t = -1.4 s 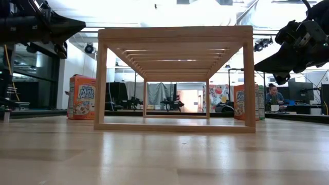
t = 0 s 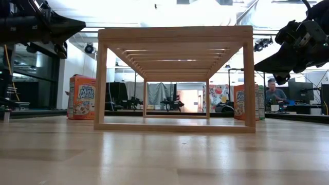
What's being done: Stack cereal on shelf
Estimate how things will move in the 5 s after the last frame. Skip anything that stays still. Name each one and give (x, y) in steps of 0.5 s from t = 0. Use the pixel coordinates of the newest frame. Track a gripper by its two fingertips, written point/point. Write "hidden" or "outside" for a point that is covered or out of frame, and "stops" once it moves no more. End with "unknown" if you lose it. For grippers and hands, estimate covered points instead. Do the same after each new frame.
orange Mini-Wheats cereal box: (246, 102) (246, 102) (246, 102) (246, 102) (246, 102) (246, 102) (246, 102) (250, 102) (265, 89) (236, 33) hidden
robot's right gripper: (254, 68)/(254, 68) (253, 64)/(253, 64) (250, 27)/(250, 27) (252, 59)/(264, 58) (244, 78)/(260, 75) (241, 90)/(257, 86) (239, 93)/(253, 90) (245, 93)/(252, 92) (267, 80)/(272, 81) (238, 14)/(242, 19) (206, 31)/(212, 31)

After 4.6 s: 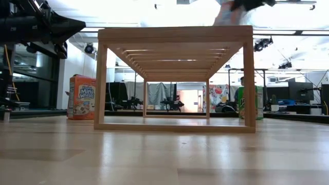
robot's right gripper: (228, 12)/(233, 16) (204, 36)/(210, 36) (203, 44)/(210, 45) (203, 43)/(211, 45) (204, 43)/(211, 44) (201, 41)/(212, 43) (198, 41)/(211, 44) (200, 43)/(213, 46) (201, 44)/(213, 47) (204, 45)/(216, 49) (243, 35)/(250, 41)

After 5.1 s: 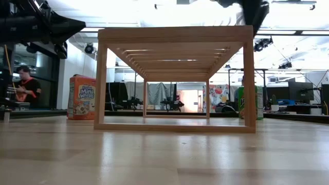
robot's left gripper: (86, 25)/(86, 25) (86, 25)/(86, 25) (87, 26)/(87, 26) (86, 22)/(86, 21) (98, 29)/(99, 16) (87, 61)/(98, 57) (90, 77)/(100, 77) (95, 71)/(105, 69) (90, 71)/(100, 71) (94, 73)/(102, 73) (96, 79)/(103, 82)
robot's right gripper: (251, 33)/(255, 38) (259, 44)/(261, 52) (248, 11)/(247, 20) (250, 11)/(249, 21) (249, 13)/(249, 22) (249, 18)/(249, 27) stops

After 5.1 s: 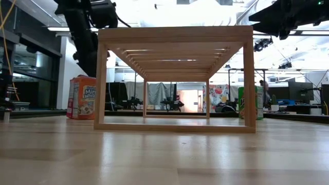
orange Mini-Wheats cereal box: (88, 98) (89, 98) (89, 98) (90, 98) (92, 95) (105, 66) (139, 31) (166, 34) hidden hidden hidden
robot's left gripper: (96, 80)/(103, 82) (96, 76)/(102, 78) (94, 79)/(99, 82) (91, 84)/(95, 85) (92, 86)/(95, 87) (97, 61)/(99, 61) (139, 17)/(141, 15) (170, 38)/(173, 38) (179, 36)/(182, 35) (177, 39)/(180, 39) (180, 41)/(183, 40)

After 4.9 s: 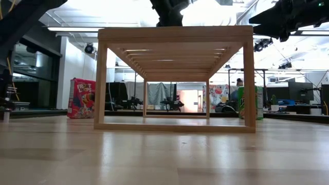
robot's left gripper: (179, 39)/(182, 38) (180, 46)/(185, 45) (175, 38)/(179, 37) (164, 32)/(166, 31) (166, 54)/(166, 54) (174, 54)/(174, 54) (179, 51)/(179, 50) (167, 34)/(167, 34) (141, 20)/(141, 20) (140, 22)/(140, 22) (140, 22)/(140, 22)
robot's right gripper: (250, 21)/(249, 30) (250, 21)/(249, 30) (250, 21)/(249, 30) (250, 22)/(249, 31) (250, 22)/(249, 31) (250, 23)/(250, 31) (250, 23)/(250, 31) (246, 36)/(251, 40) (250, 35)/(259, 38) (243, 65)/(252, 66) (237, 81)/(247, 81)

